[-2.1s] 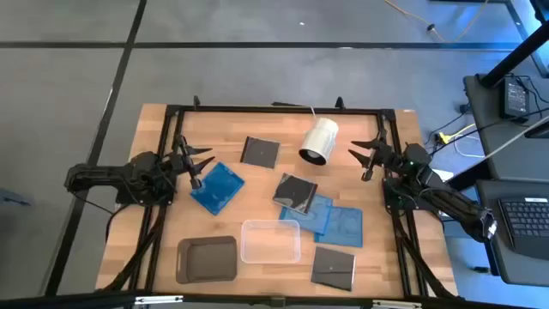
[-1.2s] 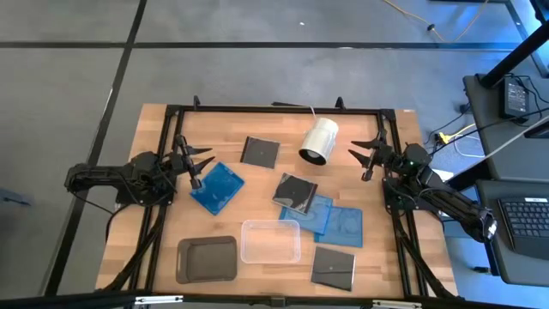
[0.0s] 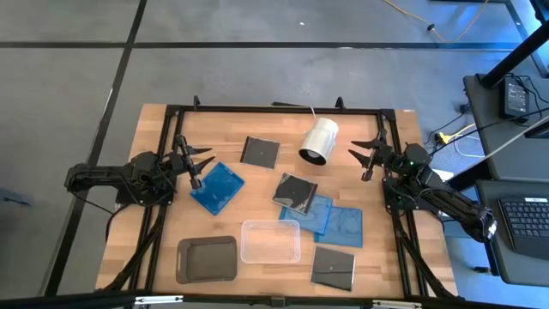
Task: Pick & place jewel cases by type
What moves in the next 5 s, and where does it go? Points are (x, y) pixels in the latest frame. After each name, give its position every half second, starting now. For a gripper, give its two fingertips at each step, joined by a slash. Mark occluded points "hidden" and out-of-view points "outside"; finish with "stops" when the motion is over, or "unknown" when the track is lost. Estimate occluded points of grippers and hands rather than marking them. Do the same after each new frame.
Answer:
robot's right gripper: (348, 149)/(351, 142) (348, 149)/(351, 142) (348, 149)/(351, 142) (348, 149)/(351, 142) (348, 149)/(351, 142) (349, 149)/(351, 143) (349, 149)/(351, 143) (349, 148)/(351, 142) (351, 151)/(352, 140) (360, 160)/(357, 144) (349, 164)/(347, 151)

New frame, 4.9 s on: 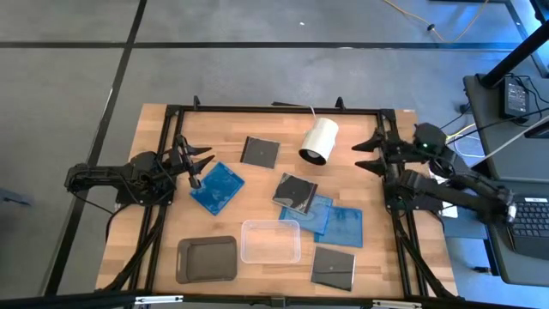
robot's right gripper: (354, 163)/(351, 149) (330, 177)/(329, 164) (315, 198)/(322, 189) (312, 195)/(323, 189) (311, 186)/(322, 183) (311, 186)/(320, 184) (312, 184)/(321, 183) (312, 183)/(320, 182) (310, 182)/(318, 182) (309, 186)/(318, 185) (306, 188)/(315, 186)

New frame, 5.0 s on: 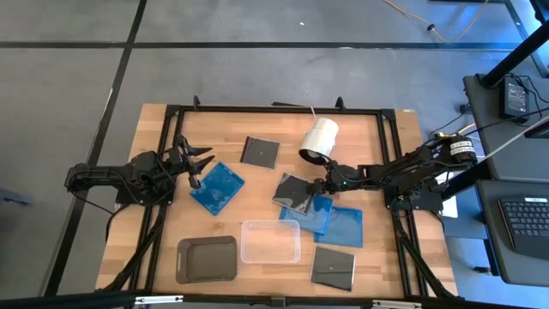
robot's left gripper: (213, 149)/(215, 156) (213, 149)/(215, 156) (213, 149)/(215, 156) (213, 149)/(215, 156) (213, 151)/(215, 157) (223, 163)/(223, 168) (247, 171)/(247, 177) (261, 188)/(259, 194) (264, 204)/(262, 210) stops

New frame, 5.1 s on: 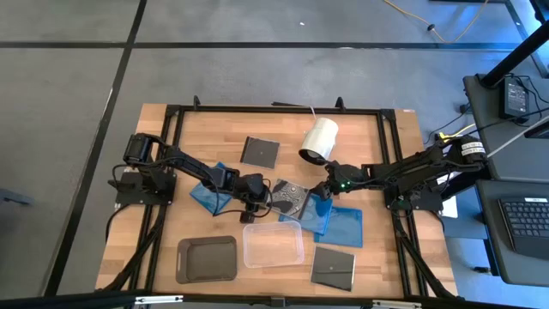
black jewel case: (288, 199) (289, 198) (293, 196) (295, 195) (296, 195) (297, 194) stops
robot's left gripper: (266, 202)/(265, 208) (269, 200)/(267, 206) (272, 191)/(272, 197) (273, 191)/(273, 197) (272, 191)/(272, 197) (275, 187)/(276, 193) (277, 186)/(277, 192) (278, 181)/(279, 187) (278, 181)/(279, 187) (279, 178)/(280, 184) (280, 177)/(281, 183)
robot's right gripper: (310, 190)/(316, 186) (308, 191)/(316, 188) (305, 191)/(311, 188) (305, 190)/(310, 188) (305, 190)/(310, 188) (305, 191)/(310, 189) (302, 190)/(306, 187) (302, 191)/(306, 188) stops

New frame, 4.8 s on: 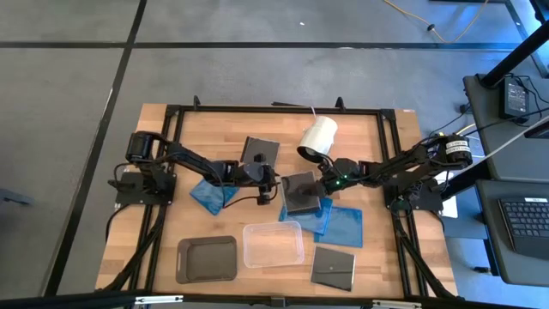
black jewel case: (301, 193) (301, 193) (299, 192) (297, 189) (289, 200) (283, 211) (280, 223) (279, 233) (278, 235) stops
robot's left gripper: (280, 176)/(281, 183) (280, 177)/(280, 183) (278, 176)/(278, 183) (265, 164)/(266, 171) (245, 163)/(247, 169) (240, 168)/(242, 174) stops
robot's right gripper: (303, 193)/(305, 192) (303, 192)/(305, 192) (303, 191)/(303, 191) (300, 188)/(300, 188) (295, 188)/(295, 187) (290, 207)/(289, 205) (287, 222)/(286, 221) (286, 231)/(285, 230) (282, 235)/(282, 233) stops

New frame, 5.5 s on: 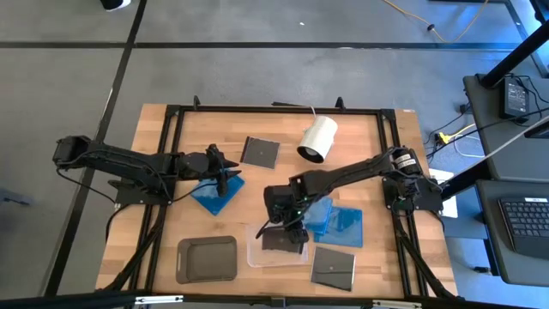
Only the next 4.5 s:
robot's left gripper: (240, 165)/(241, 171) (239, 166)/(241, 171) (238, 167)/(239, 173) (250, 174)/(251, 180) (270, 179)/(270, 184) (281, 189)/(280, 195) (281, 191)/(280, 197) (281, 196)/(280, 201) (282, 192)/(281, 198) (282, 190)/(282, 199)
robot's right gripper: (286, 235)/(285, 230) (290, 223)/(288, 218) (301, 217)/(301, 212) (315, 201)/(316, 197) (315, 202)/(320, 192) (326, 201)/(337, 194) stops

